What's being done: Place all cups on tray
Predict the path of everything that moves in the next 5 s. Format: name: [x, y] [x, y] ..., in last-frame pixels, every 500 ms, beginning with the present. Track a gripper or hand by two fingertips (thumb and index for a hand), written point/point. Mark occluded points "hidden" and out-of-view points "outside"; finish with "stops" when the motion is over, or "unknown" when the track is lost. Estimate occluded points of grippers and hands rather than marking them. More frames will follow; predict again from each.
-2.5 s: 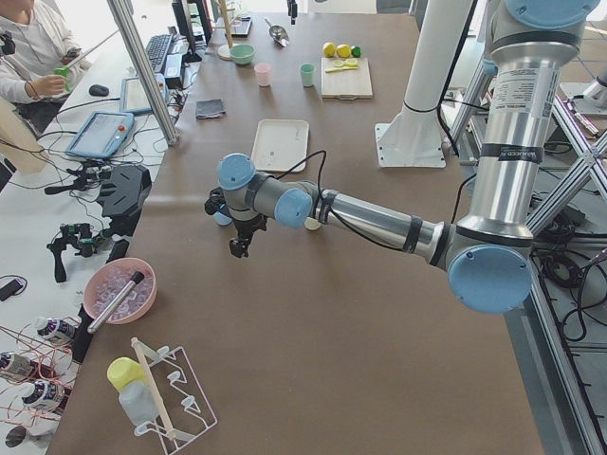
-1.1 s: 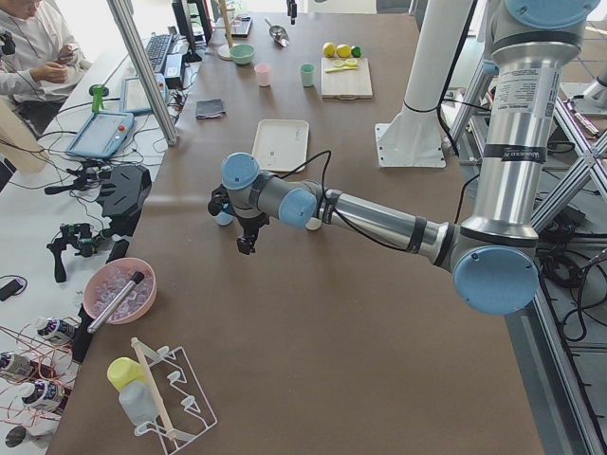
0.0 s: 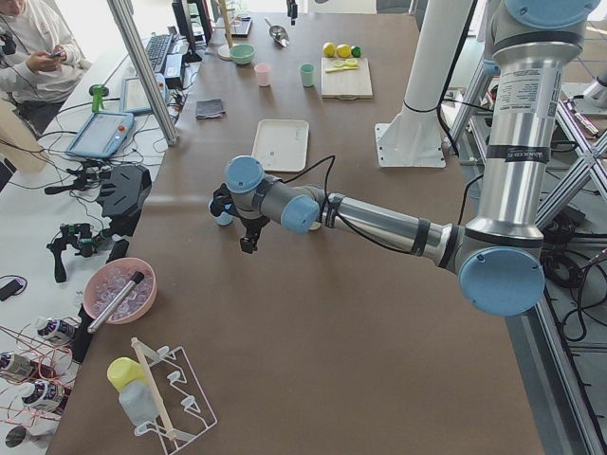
pale yellow cup: [312, 215] [312, 215] [312, 215] [312, 215] [312, 215] [312, 215] [312, 215] [312, 215] [312, 215] [311, 211] [302, 184]
green cup: [307, 75] [307, 75] [307, 75] [307, 75] [306, 75] [304, 76] [302, 77] [295, 84] [289, 93] [289, 103] [295, 115]
robot's left gripper: [254, 249]/[266, 223] [252, 250]/[265, 224] [251, 248]/[263, 222] [251, 247]/[262, 220] [252, 247]/[262, 221] [252, 243]/[262, 217] [264, 222]/[270, 199] [287, 219]/[293, 197] [303, 228]/[310, 209] [308, 223]/[311, 214] [299, 191]/[299, 190]
robot's right gripper: [291, 29]/[288, 21] [292, 30]/[288, 23] [292, 40]/[288, 35] [297, 58]/[295, 52] [303, 68]/[300, 62] [306, 72]/[303, 67] [304, 74]/[303, 73] [291, 80]/[291, 80] [286, 92]/[286, 91] [287, 101]/[287, 100] [294, 112]/[294, 112]

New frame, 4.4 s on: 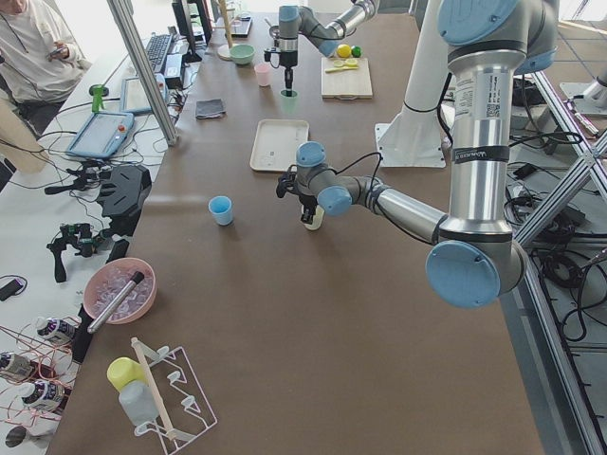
pale yellow cup: [312, 215] [303, 188] [292, 159] [289, 151] stops
green cup: [288, 101] [294, 113] hidden hidden hidden hidden hidden [296, 119] stops
pink cup: [263, 74] [263, 74] [263, 74] [263, 74] [263, 74] [263, 74] [263, 74] [263, 74] [261, 77] [262, 86] [269, 101]
robot's left gripper: [308, 226]/[312, 213] [301, 196]/[301, 196] [287, 165]/[287, 164] [288, 153]/[288, 152] [285, 155]/[285, 151] [265, 168]/[270, 150] [245, 186]/[254, 168] [230, 206]/[241, 188] [220, 224]/[231, 206] [213, 224]/[222, 207] [211, 224]/[218, 211]
robot's right gripper: [287, 99]/[287, 99] [293, 111]/[293, 111] [295, 115]/[296, 112] [282, 97]/[283, 90] [273, 73]/[274, 67] [266, 66]/[268, 58] [262, 68]/[265, 60] [264, 73]/[267, 66] [265, 76]/[266, 74] [260, 84]/[260, 84] [268, 100]/[268, 99]

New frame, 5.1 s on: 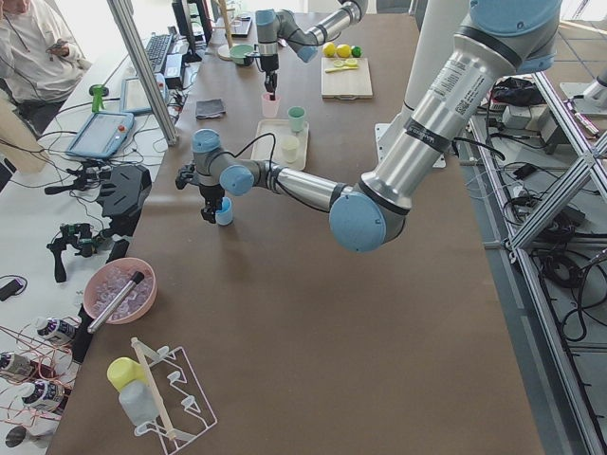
blue cup: [222, 210] [234, 186] [246, 162] hidden hidden hidden hidden [266, 147] stops
pink cup: [270, 105] [271, 111] [272, 117] stops
human hand (as seen) on the right: [54, 45]/[47, 50] [55, 45]/[49, 50] [56, 45]/[50, 50] [56, 45]/[50, 50] [57, 45]/[51, 51] [57, 45]/[51, 51] [57, 45]/[51, 52] [57, 46]/[51, 53] [58, 46]/[51, 54] [59, 48]/[54, 56] [69, 58]/[65, 66]
robot's left gripper: [212, 224]/[219, 211] [220, 209]/[221, 207] [239, 168]/[239, 167] [260, 154]/[260, 154] [257, 159]/[260, 148] [245, 188]/[252, 168] [240, 237]/[251, 214] [248, 283]/[260, 257] [258, 296]/[269, 269] [259, 300]/[269, 272] [257, 305]/[268, 277]
robot's right gripper: [271, 103]/[271, 102] [275, 110]/[275, 110] [273, 113]/[274, 110] [266, 106]/[270, 99] [261, 96]/[265, 90] [260, 69]/[262, 63] [269, 47]/[270, 42] [280, 38]/[280, 32] [283, 35]/[283, 29] stops

